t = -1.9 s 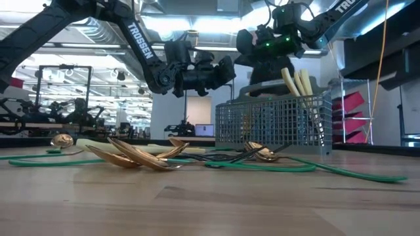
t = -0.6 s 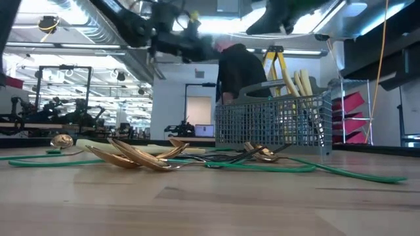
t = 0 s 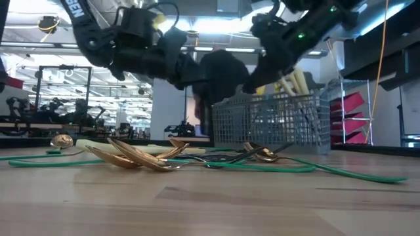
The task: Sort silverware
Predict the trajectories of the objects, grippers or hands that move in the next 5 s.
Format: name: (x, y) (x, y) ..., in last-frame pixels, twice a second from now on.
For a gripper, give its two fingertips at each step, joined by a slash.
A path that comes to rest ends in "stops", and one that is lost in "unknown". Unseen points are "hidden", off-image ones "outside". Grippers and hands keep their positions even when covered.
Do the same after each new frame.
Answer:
gray cutlery basket: (272, 120) (259, 129) (259, 129) (259, 129) (259, 129) (259, 129) (259, 129) (259, 129) (259, 125) (260, 121) (262, 116)
cream-handled knife: (309, 106) (305, 149) (313, 150) (316, 151) (316, 151) (316, 151) (316, 151) (316, 151) (321, 149) (338, 154) (358, 160)
cream-handled knife: (304, 107) (289, 147) (300, 151) (304, 152) (304, 152) (304, 152) (304, 152) (304, 152) (312, 151) (331, 156) (352, 163)
cream-handled knife: (298, 106) (282, 143) (292, 148) (295, 150) (295, 150) (295, 150) (295, 150) (295, 150) (304, 152) (333, 158) (368, 166)
robot's left gripper: (218, 78)/(218, 76) (220, 70)/(221, 70) (219, 74)/(220, 74) (217, 89)/(217, 89) (220, 108)/(221, 108) stops
robot's right gripper: (243, 92)/(245, 92) (249, 101)/(252, 98) (247, 93)/(251, 90) (257, 93)/(259, 88) (259, 102)/(259, 96) (257, 113)/(257, 106) (257, 120)/(257, 114) (259, 124)/(258, 120) (257, 119)/(257, 119) (251, 89)/(251, 89) (255, 96)/(255, 96)

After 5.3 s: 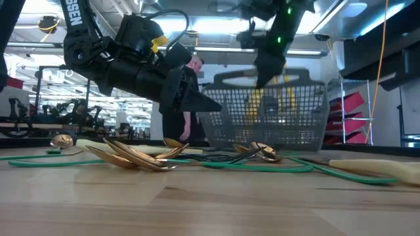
gray cutlery basket: (263, 113) (265, 100) (276, 113) (276, 118) (276, 118) (276, 121) stops
robot's left gripper: (220, 110)/(221, 110) (220, 110)/(220, 110) (220, 110)/(220, 110) (220, 110)/(220, 110) (218, 115)/(218, 116) (217, 117)/(218, 117) (217, 116)/(218, 116) (218, 116)/(218, 116) (217, 117)/(218, 117) stops
robot's right gripper: (257, 88)/(257, 88) (259, 74)/(259, 74) (267, 89)/(267, 89) (270, 94)/(271, 96) (264, 66)/(268, 72) (266, 5)/(263, 17) (314, 30)/(302, 47) outside/(410, 90) outside/(388, 133) outside/(408, 163) outside/(407, 168)

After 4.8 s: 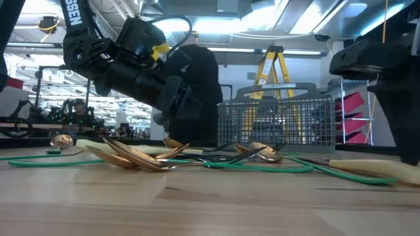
cream-handled knife: (371, 163) (371, 163) (371, 163) (371, 163) (371, 163) (371, 163) (371, 163) (375, 163) (378, 164) (383, 162) (396, 152)
robot's right gripper: outside/(419, 170) outside/(393, 144) outside/(398, 135) outside/(409, 145) outside/(415, 149) outside/(419, 161) outside/(414, 168) outside/(418, 180) outside outside outside

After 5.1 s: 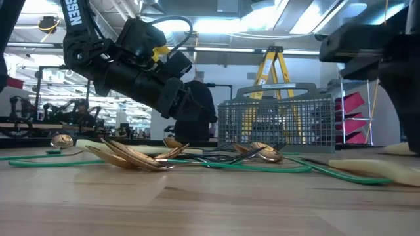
cream-handled knife: (398, 150) (388, 84) (316, 23) (315, 39) (314, 58) (315, 86) (315, 94) (312, 102) (311, 105) stops
robot's right gripper: outside (397, 88)/(381, 88) outside (302, 8)/(300, 8) (309, 42)/(309, 41) (307, 70)/(309, 70) (309, 78)/(311, 78) (308, 75)/(313, 75) (302, 48)/(306, 49) (303, 2)/(299, 7) (338, 13)/(315, 12)

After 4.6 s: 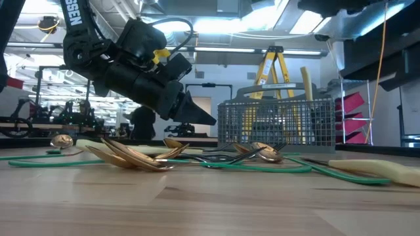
cream-handled knife: (364, 167) (364, 167) (364, 167) (364, 167) (363, 167) (362, 167) (363, 159) (378, 121) (354, 64) (322, 14) (312, 10)
robot's right gripper: (305, 3)/(298, 6) (363, 18)/(335, 16) outside outside outside outside outside outside (361, 20)/(345, 20) outside outside

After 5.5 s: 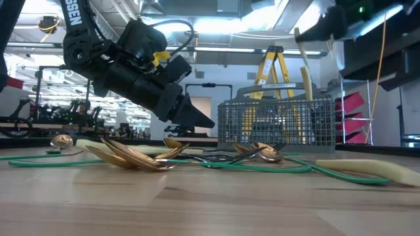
cream-handled knife: (305, 63) (306, 88) (306, 98) (306, 98) (308, 103) (309, 103) (310, 103) (310, 103) (310, 103) (310, 103) (315, 103)
robot's right gripper: (296, 40)/(296, 39) (296, 62)/(298, 62) (298, 72)/(299, 72) (297, 71)/(298, 71) (297, 61)/(299, 61) (297, 35)/(298, 37) (298, 38)/(299, 40) (269, 33)/(271, 35) (257, 51)/(257, 51) (275, 70)/(275, 70) (290, 71)/(290, 71)

